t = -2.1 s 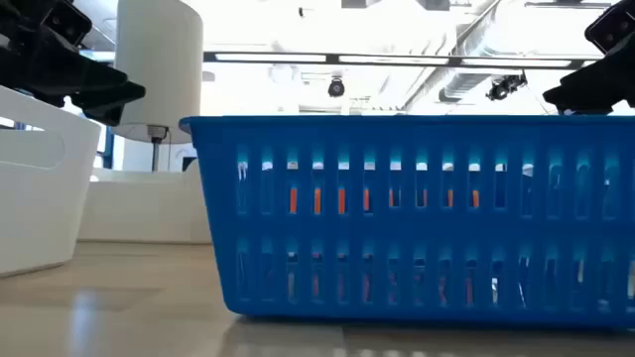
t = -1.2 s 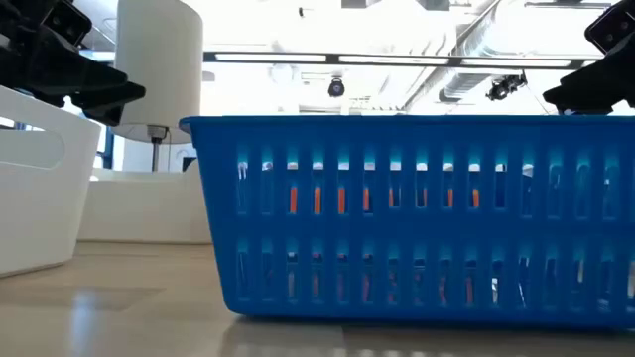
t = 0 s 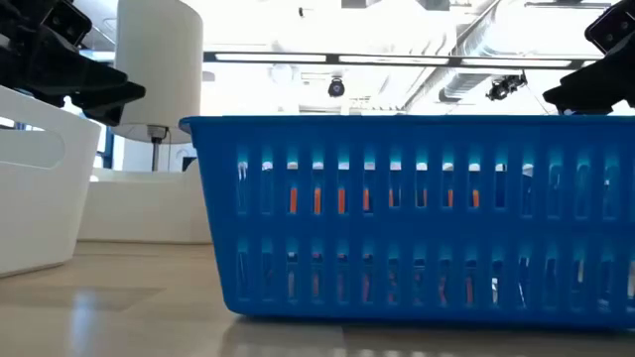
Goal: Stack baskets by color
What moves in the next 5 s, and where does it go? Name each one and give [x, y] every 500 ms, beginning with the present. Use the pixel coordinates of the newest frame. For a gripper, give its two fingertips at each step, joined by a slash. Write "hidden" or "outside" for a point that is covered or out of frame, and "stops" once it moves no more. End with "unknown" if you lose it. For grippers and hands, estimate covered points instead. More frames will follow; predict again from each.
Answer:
robot's right gripper: [560, 87]/[546, 98] [560, 87]/[546, 98] [560, 87]/[546, 98] [560, 87]/[546, 98] [560, 87]/[546, 98] [560, 87]/[546, 98] [560, 88]/[546, 98] [560, 87]/[546, 98] [549, 61]/[537, 75] [529, 18]/[520, 34] [523, 8]/[517, 24]

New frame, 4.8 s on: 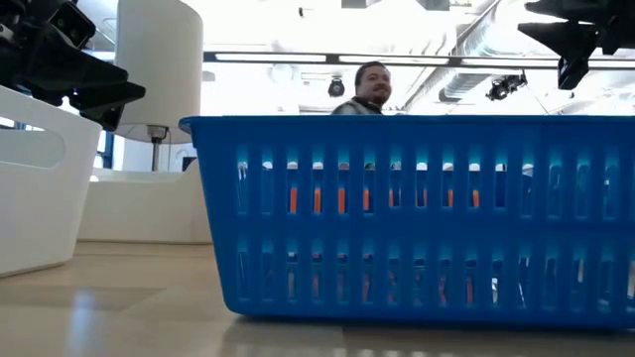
robot's right gripper: [524, 9]/[517, 24] [519, 9]/[513, 25] outside/[501, 12] [523, 41]/[523, 52] [558, 114]/[556, 121] [556, 160]/[551, 162] [583, 193]/[569, 190] [592, 210]/[582, 207] [609, 195]/[608, 195] [539, 138]/[539, 138] [482, 116]/[482, 116]

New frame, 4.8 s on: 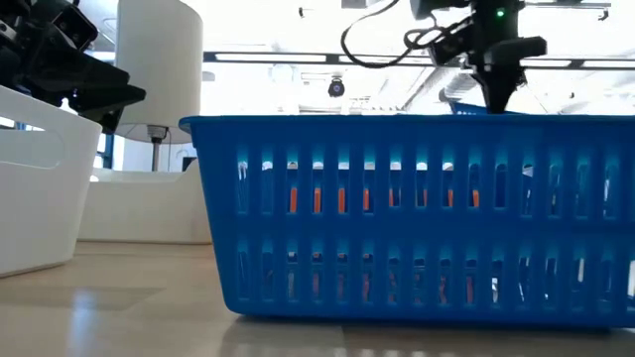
small blue basket: [498, 137] [482, 143] hidden hidden hidden hidden hidden hidden hidden hidden hidden
robot's right gripper: [496, 121]/[496, 121] [476, 120]/[476, 120] [464, 131]/[464, 131] [465, 140]/[465, 140] [469, 161]/[469, 161] [468, 169]/[468, 169] [468, 167]/[465, 166] [462, 169]/[459, 169] [462, 177]/[461, 176] [468, 174]/[468, 174] [457, 154]/[457, 154]

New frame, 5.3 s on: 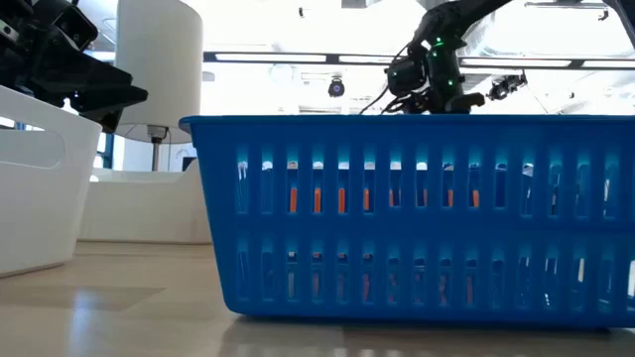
robot's left gripper: [146, 94]/[133, 81] [146, 94]/[133, 81] [146, 94]/[133, 81] [146, 94]/[133, 82] [146, 94]/[133, 82] [146, 94]/[133, 82] [146, 94]/[133, 82] [146, 94]/[133, 82] [146, 94]/[133, 82] [146, 94]/[133, 81] [143, 83]/[128, 69]
robot's right gripper: [460, 158]/[460, 158] [460, 159]/[460, 159] [464, 162]/[464, 162] [465, 172]/[465, 172] [460, 173]/[458, 173] [467, 180]/[466, 180] [471, 182]/[471, 182] [468, 183]/[468, 183] [470, 177]/[467, 179] [455, 147]/[455, 150] [432, 111]/[432, 114]

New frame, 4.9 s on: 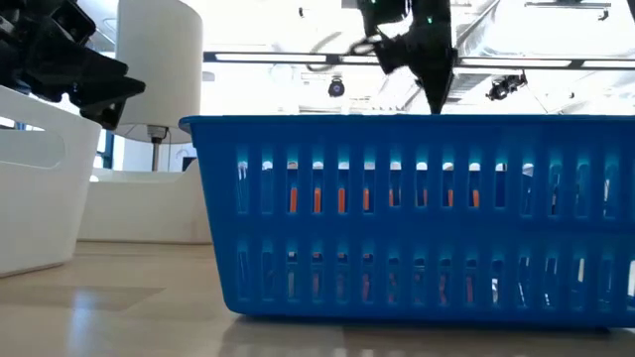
low white bin: [157, 204] [157, 204] [157, 204] [157, 204] [157, 204] [157, 204] [157, 204] [158, 191] [159, 184] [154, 200] [153, 204]
robot's left gripper: [144, 86]/[129, 72] [153, 70]/[143, 62] [190, 26]/[185, 22] [230, 70]/[228, 71] [249, 135]/[248, 139] [254, 167]/[252, 173] [242, 191]/[241, 197] [238, 202]/[237, 207] [235, 206]/[234, 206] [238, 200]/[238, 201] [237, 166]/[237, 166]
robot's right gripper: [435, 116]/[437, 119] [428, 95]/[428, 96] [399, 73]/[402, 76] [388, 71]/[394, 73] [384, 70]/[390, 72] [381, 74]/[387, 76] [379, 80]/[385, 82] stops

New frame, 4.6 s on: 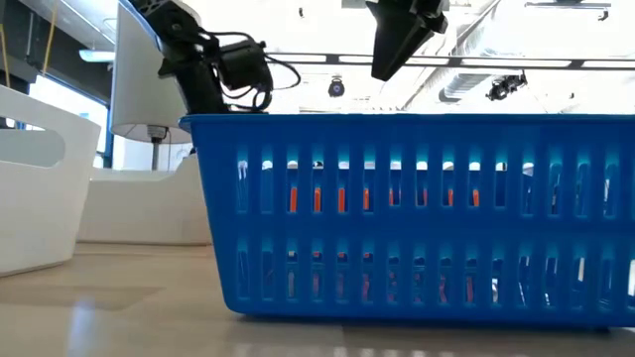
small orange basket: hidden hidden [261, 138] [261, 130] [264, 131] [268, 132] [275, 131] [300, 144] [332, 148] [365, 144] [389, 133]
robot's left gripper: [241, 194]/[241, 194] [236, 156]/[236, 156] [230, 131]/[230, 131] [228, 127]/[228, 127] [232, 131]/[232, 131] [235, 129]/[235, 129] [243, 124]/[242, 126] [246, 123]/[240, 133] [246, 114]/[239, 123] stops
robot's right gripper: [378, 80]/[384, 81] [372, 85]/[378, 86] [334, 91]/[342, 94] [317, 90]/[331, 97] [299, 97]/[320, 110] [300, 128]/[315, 135] [307, 132]/[308, 133] [330, 146]/[330, 146] [365, 132]/[365, 132] [406, 138]/[406, 138] [430, 119]/[430, 119]

